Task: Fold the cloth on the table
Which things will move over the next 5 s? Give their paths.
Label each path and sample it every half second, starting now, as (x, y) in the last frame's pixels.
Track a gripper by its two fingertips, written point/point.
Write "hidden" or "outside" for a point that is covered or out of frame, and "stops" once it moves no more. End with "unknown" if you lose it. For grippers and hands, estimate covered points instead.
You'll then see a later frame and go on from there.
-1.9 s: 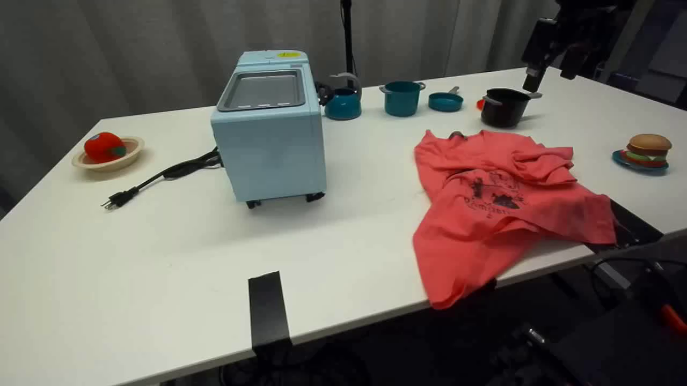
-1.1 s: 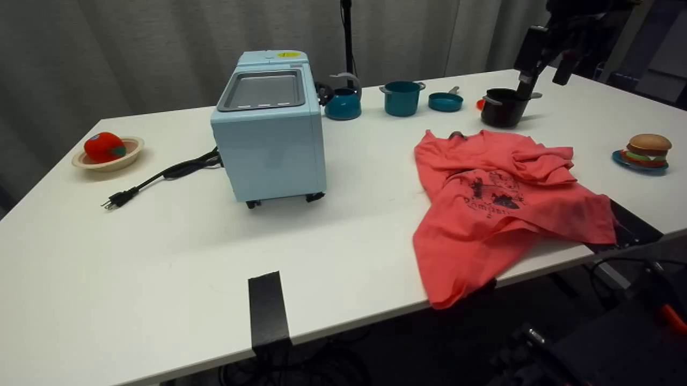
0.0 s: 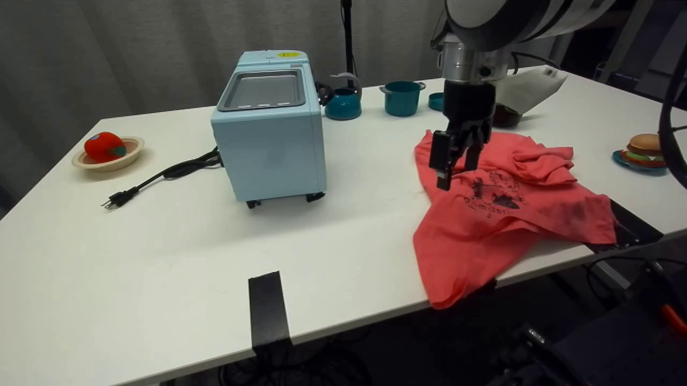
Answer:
red T-shirt: (499, 205) (499, 205) (499, 205) (500, 206) (500, 207) (501, 205) (501, 200) (504, 193) (501, 179) stops
gripper: (470, 169)/(445, 188) (466, 172)/(442, 191) (459, 190)/(438, 212) (437, 216)/(419, 243) (430, 232)/(416, 257) (423, 240)/(418, 249) (422, 212)/(420, 215) (433, 151)/(431, 153) (440, 98)/(437, 100) (444, 86)/(433, 92) (443, 107)/(417, 124)

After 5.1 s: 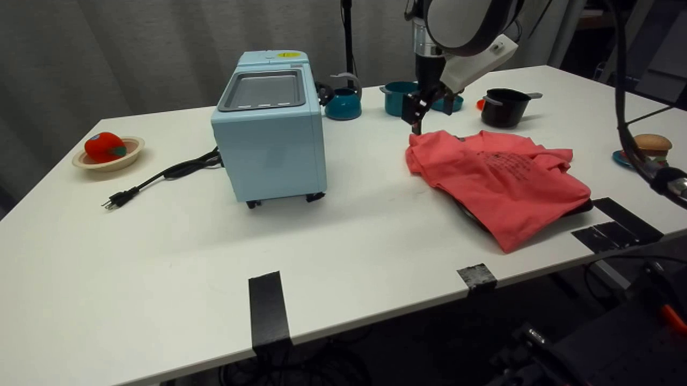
red T-shirt: (499, 181) (499, 181) (499, 181) (499, 181) (498, 179) (495, 177) (494, 175) (494, 173) (494, 173) (494, 170) (494, 166)
gripper: (445, 113)/(417, 132) (474, 151)/(449, 175) (492, 179)/(473, 207) (501, 202)/(485, 231) (502, 223)/(493, 242) (492, 226)/(488, 236) (493, 223)/(490, 232) (524, 197)/(517, 222) (529, 212)/(528, 214) (524, 202)/(523, 203) (523, 134)/(522, 135)

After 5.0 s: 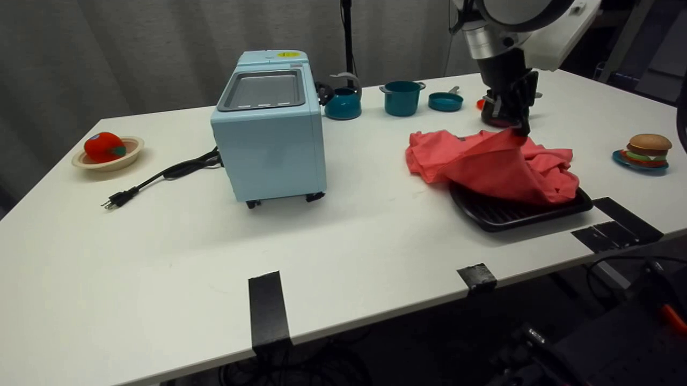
red T-shirt: (494, 166) (503, 153) (513, 139) (497, 155) (496, 157) (496, 157) (496, 157) (486, 153) (466, 147) stops
gripper: (523, 134)/(522, 135) (551, 77)/(550, 78) (580, 55)/(580, 55) (576, 49)/(554, 65) (534, 59)/(495, 82) (510, 111)/(473, 122) (501, 150)/(468, 154) (481, 154)/(450, 157) (452, 139)/(424, 143) (427, 122)/(400, 125) (407, 129)/(380, 133)

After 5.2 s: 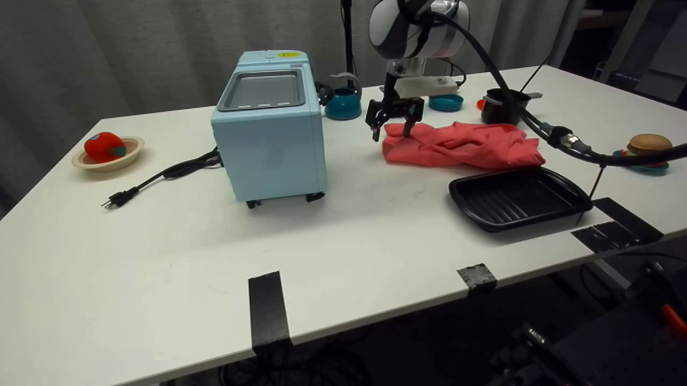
red T-shirt: (464, 146) (464, 146) (464, 147) (458, 147) (449, 144) (443, 135) (452, 136) (465, 140) (473, 144) stops
gripper: (405, 136)/(377, 140) (412, 148)/(383, 153) (410, 153)/(391, 156) (399, 152)/(394, 153) (387, 143)/(382, 144) (397, 101)/(393, 101) (451, 99)/(446, 99) (499, 125)/(493, 126) (522, 115)/(495, 119) (540, 83)/(503, 93) (556, 46)/(517, 60)

